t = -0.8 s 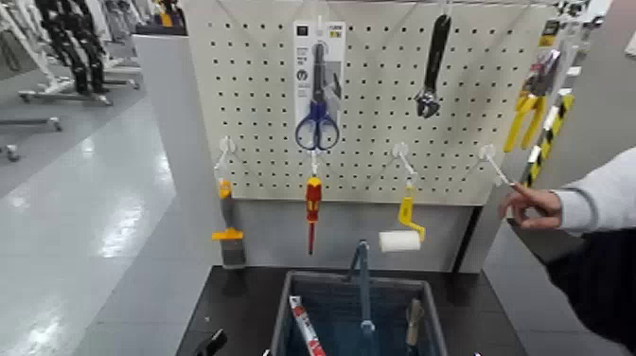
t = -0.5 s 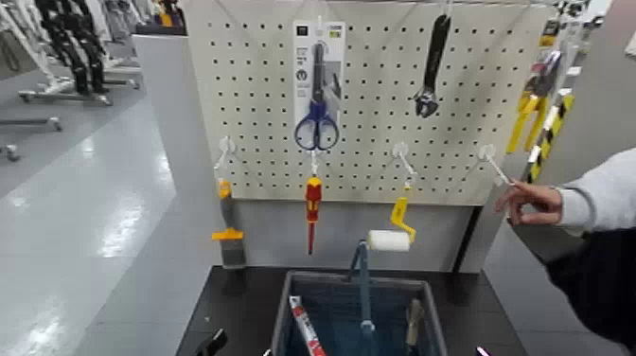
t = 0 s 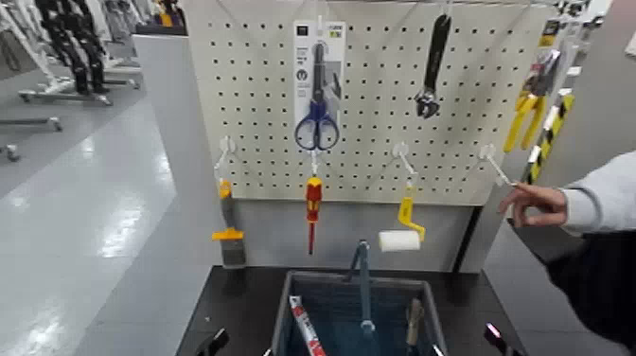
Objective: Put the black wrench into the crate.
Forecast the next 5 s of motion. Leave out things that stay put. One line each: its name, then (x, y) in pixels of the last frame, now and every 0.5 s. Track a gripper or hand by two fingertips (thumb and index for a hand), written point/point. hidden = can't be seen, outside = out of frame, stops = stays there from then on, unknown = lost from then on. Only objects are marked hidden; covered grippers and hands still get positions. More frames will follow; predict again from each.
black adjustable wrench: (433, 67) (433, 67) (433, 67) (433, 67) (433, 67) (433, 67) (434, 63) (436, 54) (438, 46) (442, 46) (424, 145)
human hand: (526, 221)/(514, 184) (550, 238)/(524, 207) outside outside outside outside outside outside outside outside outside
robot's left gripper: (227, 336)/outside (228, 335)/outside (230, 335)/(276, 354) (235, 335)/(281, 354) (241, 332)/(286, 353) stops
robot's right gripper: outside/(489, 335) (438, 296)/(490, 277) (433, 230)/(485, 209) (438, 175)/(484, 152) (425, 132)/(464, 108) (406, 107)/(437, 84) (402, 88)/(415, 78) (408, 77)/(409, 76) (413, 67)/(414, 66) (425, 50)/(426, 49) (402, 155)/(403, 155)

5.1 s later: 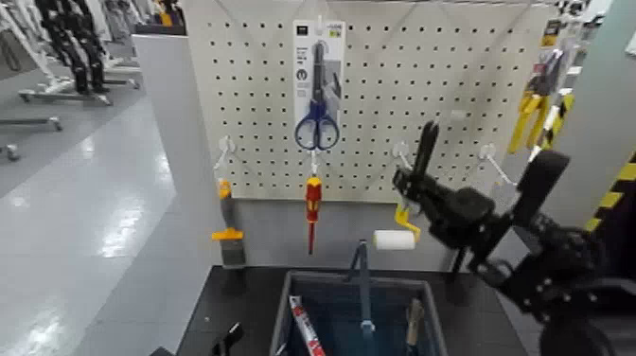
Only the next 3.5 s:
black adjustable wrench: (419, 169) (412, 244) (404, 286) hidden hidden hidden hidden hidden
robot's right gripper: (400, 177)/(401, 176) (396, 252)/(397, 252) (391, 297)/(392, 296) (383, 315)/(397, 311) (381, 319)/(415, 308) (393, 317)/(437, 298) (416, 351)/(473, 331) outside

